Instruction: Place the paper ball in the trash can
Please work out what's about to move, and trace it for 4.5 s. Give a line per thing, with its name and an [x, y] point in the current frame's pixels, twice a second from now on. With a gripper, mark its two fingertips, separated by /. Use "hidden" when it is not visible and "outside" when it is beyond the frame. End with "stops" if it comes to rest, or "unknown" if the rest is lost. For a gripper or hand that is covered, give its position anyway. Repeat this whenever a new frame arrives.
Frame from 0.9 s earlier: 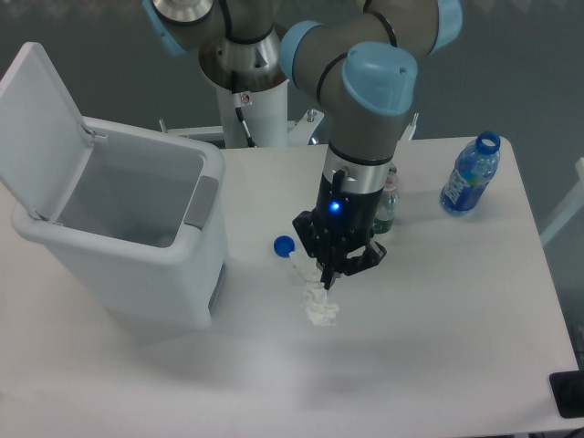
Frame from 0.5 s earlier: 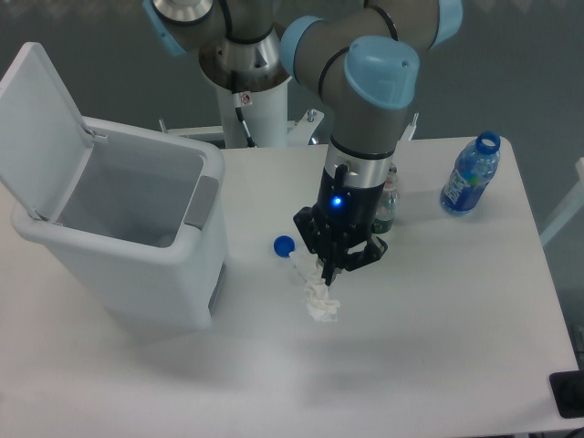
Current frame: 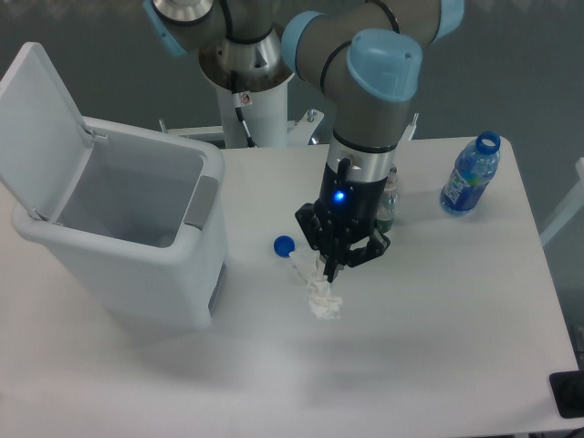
crumpled white paper ball: [323, 300] [322, 296] [320, 275] [272, 222] [162, 203] [127, 188] [116, 186] hidden hidden hidden
gripper: [321, 292]/[321, 292] [318, 288]/[318, 288] [314, 271]/[314, 271] [265, 222]/[265, 222] [155, 204]/[155, 204] [113, 180]/[113, 180] [111, 185]/[111, 185] [127, 194]/[99, 179] [167, 188]/[106, 161] [242, 182]/[179, 165]

